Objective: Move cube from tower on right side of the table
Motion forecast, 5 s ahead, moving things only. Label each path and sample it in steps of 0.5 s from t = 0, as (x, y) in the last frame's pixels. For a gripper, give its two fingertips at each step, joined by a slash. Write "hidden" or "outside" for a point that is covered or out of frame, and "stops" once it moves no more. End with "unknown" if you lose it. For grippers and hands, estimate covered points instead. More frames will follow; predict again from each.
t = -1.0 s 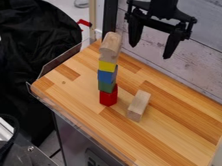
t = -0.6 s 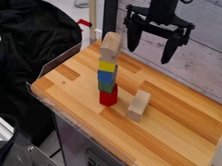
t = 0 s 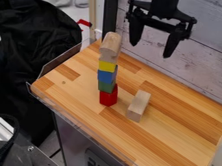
rounded wooden block: (110, 47) (110, 47) (110, 47) (110, 47) (110, 47) (110, 47) (109, 46) (110, 41) (129, 24) (155, 60) (171, 97)
black robot gripper: (134, 45)/(166, 57) (124, 24)/(157, 34) (111, 25)/(144, 34) (99, 27)/(132, 33) (97, 34)/(128, 39) (97, 42)/(126, 47) (97, 46)/(123, 50) (100, 42)/(123, 46) (117, 24)/(142, 30) (142, 59)/(168, 69) (159, 94)/(183, 107)

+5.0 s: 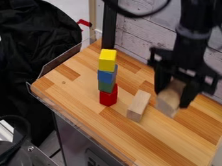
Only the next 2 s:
rounded wooden block: (171, 97) (168, 117) (167, 125) (162, 129) (162, 126)
black robot gripper: (159, 94)/(183, 107) (158, 113)/(179, 127) (157, 122)/(177, 134) (152, 126)/(171, 137) (150, 124)/(172, 135)

